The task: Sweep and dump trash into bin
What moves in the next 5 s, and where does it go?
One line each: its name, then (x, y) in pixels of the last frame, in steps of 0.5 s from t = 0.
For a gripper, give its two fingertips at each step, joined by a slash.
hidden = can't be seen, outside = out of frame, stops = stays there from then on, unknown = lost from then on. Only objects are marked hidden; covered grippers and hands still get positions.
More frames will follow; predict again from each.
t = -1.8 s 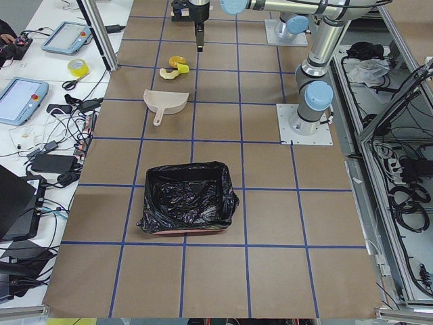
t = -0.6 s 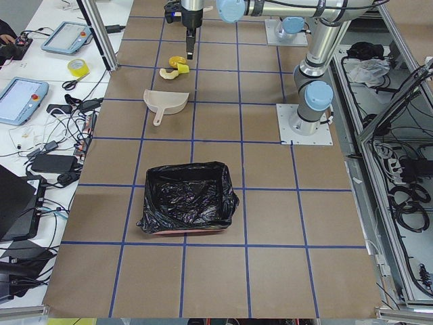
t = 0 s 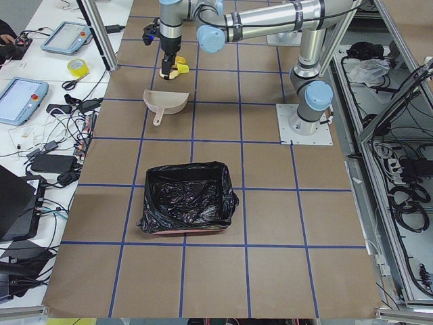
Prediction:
beige dustpan: (166, 104) (166, 104) (166, 104) (166, 104) (165, 104) (160, 104) (156, 104) (156, 103) (158, 102) (160, 101) (161, 100)
robot's left gripper: (161, 83)/(167, 70) (148, 100)/(163, 91) (144, 112)/(161, 107) (145, 118)/(163, 115) (150, 119)/(167, 115) (153, 119)/(165, 117) (155, 119)/(162, 118) (154, 117)/(160, 116) (154, 114)/(161, 113) stops
robot's right gripper: outside outside (208, 1)/outside (205, 9)/(202, 2) (206, 13)/(202, 6) (206, 16)/(203, 9) (206, 16)/(204, 12) (205, 16)/(203, 12) (205, 15)/(204, 13) (203, 14)/(203, 12) (198, 19)/(198, 17)

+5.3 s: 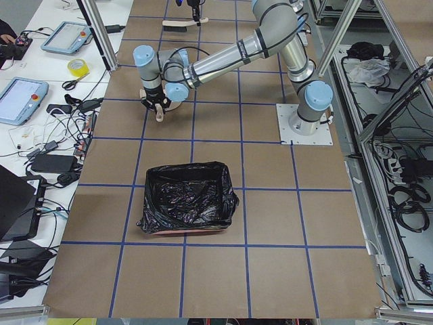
beige hand brush with black bristles: (181, 25) (185, 36) (186, 44) (185, 50) (184, 57) (183, 64) (181, 71) (180, 79) (178, 78) (177, 69) (178, 57)
robot's right gripper: (199, 28)/(199, 26) (202, 41)/(203, 39) (205, 49)/(206, 47) (201, 57)/(202, 55) (197, 67)/(199, 64) (190, 74)/(192, 71) (188, 81)/(189, 79) (189, 89)/(191, 86) (194, 91)/(196, 89) (196, 82)/(197, 80) (198, 67)/(199, 64)

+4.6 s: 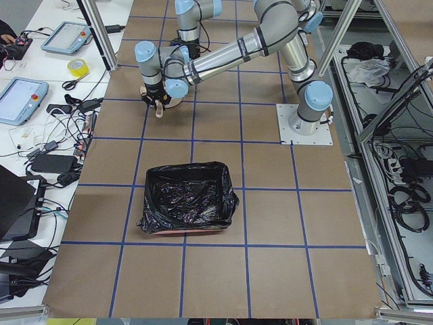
beige dustpan: (162, 96) (162, 96) (162, 96) (160, 95) (157, 97) (156, 105) (159, 124) (175, 149) (178, 177) (181, 204) (177, 207)
beige hand brush with black bristles: (177, 67) (178, 54) (179, 41) (181, 38) (181, 37) (178, 29) (176, 15) (178, 10) (180, 12) stops
yellow sponge piece: hidden hidden hidden hidden hidden (166, 96) (170, 114) (179, 141) (184, 167) (189, 192) hidden
orange-brown oval bread roll: hidden hidden hidden hidden hidden hidden hidden (170, 147) (173, 173) (176, 198) (194, 200)
pale curved croissant: hidden hidden hidden hidden (145, 93) (142, 98) hidden hidden hidden (172, 184) (170, 185)
robot's left gripper: (157, 110)/(164, 110) (158, 110)/(164, 110) (158, 110)/(164, 110) (157, 110)/(163, 110) (154, 112)/(161, 111) (155, 122)/(162, 122) (157, 146)/(165, 145) (161, 180)/(170, 180) (150, 209)/(160, 212) (148, 219)/(157, 224) (140, 219)/(149, 225)
robot's right gripper: (196, 80)/(198, 77) (198, 62)/(199, 60) (199, 46)/(200, 43) (200, 41)/(201, 38) (201, 42)/(202, 39) (198, 33)/(198, 30) (195, 18)/(195, 15) (196, 12)/(196, 9) (198, 14)/(198, 11) stops

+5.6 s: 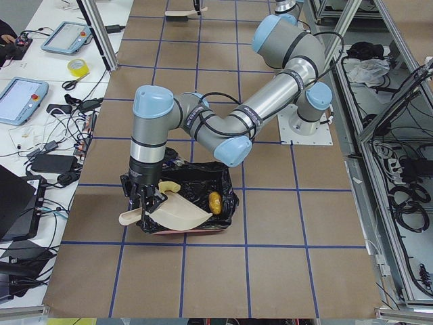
beige dustpan: (173, 211) (164, 208) (158, 200) (158, 184) (158, 168) (157, 135) (155, 104) (156, 100) (157, 96) (160, 95) (164, 96)
robot's left gripper: (136, 214)/(145, 220) (120, 203)/(129, 209) (124, 195)/(133, 200) (126, 190)/(133, 196) (125, 169)/(133, 174) (127, 135)/(135, 138) (133, 115)/(142, 116) (137, 106)/(145, 106) (141, 109)/(148, 109) (147, 109)/(153, 109) (151, 111)/(157, 111)
robot's right gripper: (199, 16)/(199, 14) (197, 16)/(197, 11) (197, 3)/outside outside outside outside stops

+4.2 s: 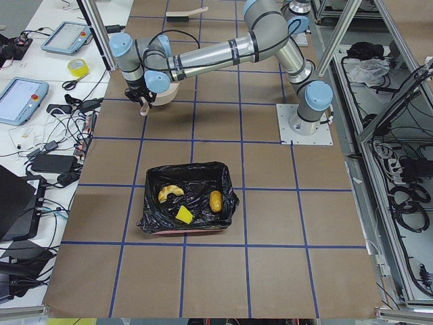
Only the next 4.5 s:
beige dustpan: (158, 94) (161, 95) (165, 97) (166, 99) (166, 102) stops
robot's left gripper: (143, 108)/(150, 108) (148, 111)/(155, 111) (152, 110)/(158, 110) (156, 111)/(163, 111) (150, 107)/(165, 105) (148, 91)/(164, 85) (155, 75)/(168, 65) (168, 68)/(177, 55) (182, 64)/(186, 51) (192, 60)/(195, 47)

